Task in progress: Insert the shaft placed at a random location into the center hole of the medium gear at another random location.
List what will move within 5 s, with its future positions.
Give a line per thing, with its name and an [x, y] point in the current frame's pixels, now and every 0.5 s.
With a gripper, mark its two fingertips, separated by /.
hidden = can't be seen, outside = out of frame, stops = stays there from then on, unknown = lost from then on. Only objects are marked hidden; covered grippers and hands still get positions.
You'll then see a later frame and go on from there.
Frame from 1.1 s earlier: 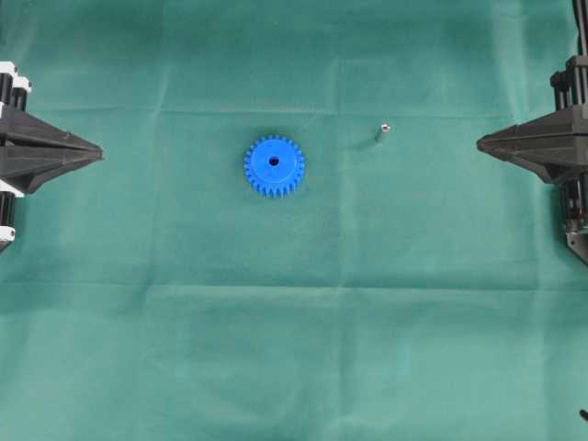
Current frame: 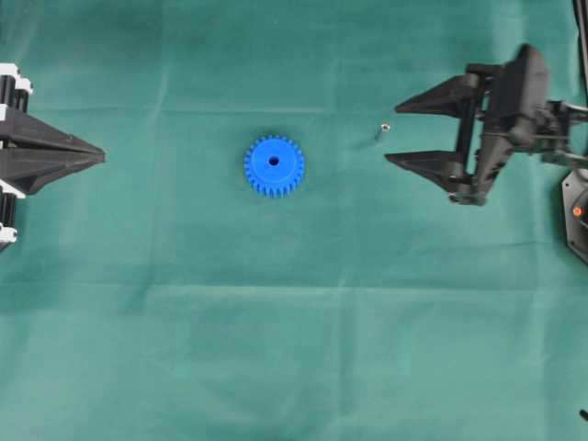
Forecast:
small metal shaft: [382, 132] [382, 132] [382, 132] [382, 131] [381, 121] [363, 120] [334, 129] [305, 140] [276, 150] [268, 152] [270, 150]
robot's right gripper: [383, 159]/[393, 104] [368, 159]/[381, 113] [373, 138]/[379, 122] [375, 133]/[377, 126] [373, 116]/[376, 109] [367, 116]/[369, 108] [290, 139]/[291, 131] [259, 149]/[260, 141] [258, 154]/[259, 146] [258, 150]/[259, 142] [260, 148]/[262, 140]

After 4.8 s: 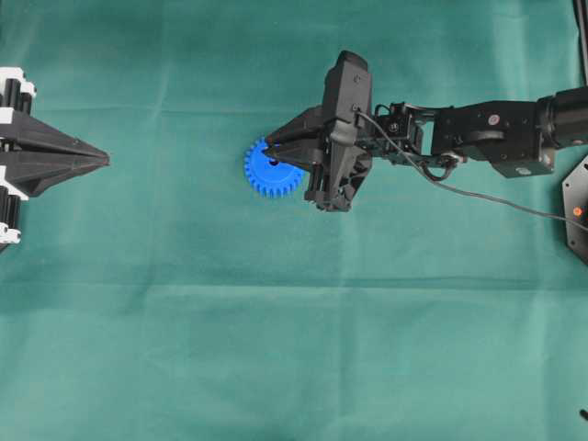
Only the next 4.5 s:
small metal shaft: [270, 149] [271, 152] [273, 155] [275, 158] stops
robot's right gripper: [260, 149]/[261, 141] [261, 152]/[263, 144] [266, 154]/[268, 147] [267, 159]/[269, 152] [265, 160]/[267, 152] [258, 181]/[270, 131] [260, 170]/[272, 115] [277, 155]/[289, 94] [338, 153]/[348, 89] [401, 153]/[408, 86]

